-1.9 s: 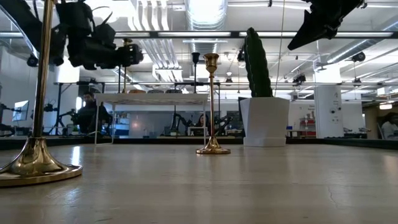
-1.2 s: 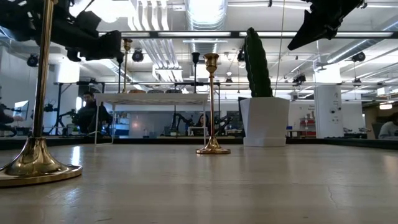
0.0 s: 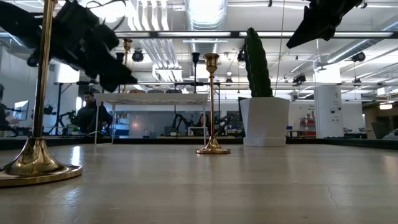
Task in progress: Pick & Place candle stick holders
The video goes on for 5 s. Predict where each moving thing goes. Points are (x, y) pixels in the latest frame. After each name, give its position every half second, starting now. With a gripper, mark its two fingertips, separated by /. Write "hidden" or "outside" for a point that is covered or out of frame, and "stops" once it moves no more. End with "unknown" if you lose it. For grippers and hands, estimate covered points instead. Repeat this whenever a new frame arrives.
brass candlestick holder: (212, 104) (212, 104) (212, 104) (212, 104) (212, 104) (213, 104) (216, 92) (208, 61) (195, 55) (189, 59) (185, 64)
robot's left gripper: (136, 81)/(131, 73) (150, 83)/(143, 75) (174, 88)/(168, 82) (202, 98)/(199, 95) (213, 88)/(211, 85) (219, 85)/(218, 82) (222, 73)/(222, 72) (214, 46)/(214, 46) (198, 40)/(198, 40) (190, 46)/(190, 46) (187, 54)/(187, 54)

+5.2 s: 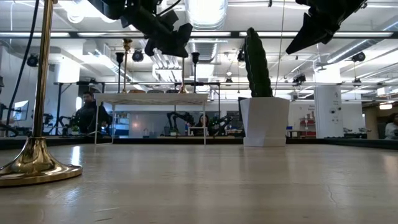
robot's left gripper: (186, 55)/(186, 55) (185, 58)/(185, 58) (184, 59)/(186, 58) (180, 60)/(187, 58) (178, 62)/(188, 60) (169, 59)/(178, 58) (144, 54)/(149, 49) (113, 9)/outside (50, 20)/outside (46, 14)/outside (56, 42)/outside

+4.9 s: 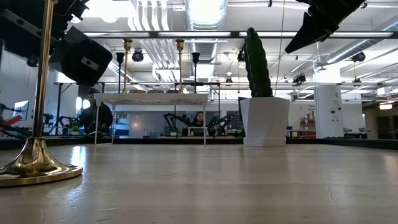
brass candlestick holder: (41, 87) (44, 87) (88, 69) (153, 36) (161, 24) (159, 33) (155, 46) (154, 53) (153, 60) (153, 66) (153, 66)
robot's left gripper: (58, 41)/outside (59, 31)/outside (84, 28)/(81, 27) (170, 6)/(170, 5) (164, 5)/(165, 5) (163, 20)/(163, 20) (157, 38)/(158, 38) (159, 55)/(160, 55) (157, 58)/(158, 58) (157, 61)/(157, 61) (157, 63)/(157, 63)

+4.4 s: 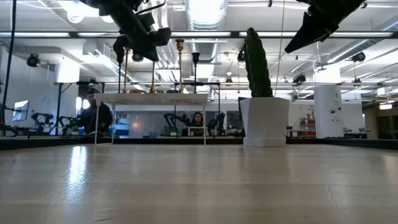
robot's left gripper: (156, 60)/(157, 60) (157, 63)/(157, 63) (156, 64)/(158, 63) (154, 63)/(160, 63) (155, 64)/(163, 63) (152, 64)/(160, 63) (150, 60)/(158, 59) (151, 50)/(159, 49) (151, 15)/(152, 13) outside outside

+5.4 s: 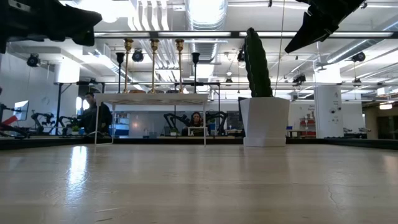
robot's left gripper: (102, 17)/(100, 16) (88, 20)/(85, 19) (82, 39)/(80, 38) (93, 58)/(92, 58) (99, 63)/(98, 62) stops
robot's right gripper: (286, 51)/(286, 51) (286, 51)/(286, 51) (286, 51)/(286, 51) (286, 51)/(286, 51) (286, 51)/(286, 51) (286, 51)/(286, 51) (286, 51)/(286, 51) (287, 18)/(287, 18) (313, 32)/(313, 32) (321, 49)/(321, 49) (320, 53)/(320, 53)

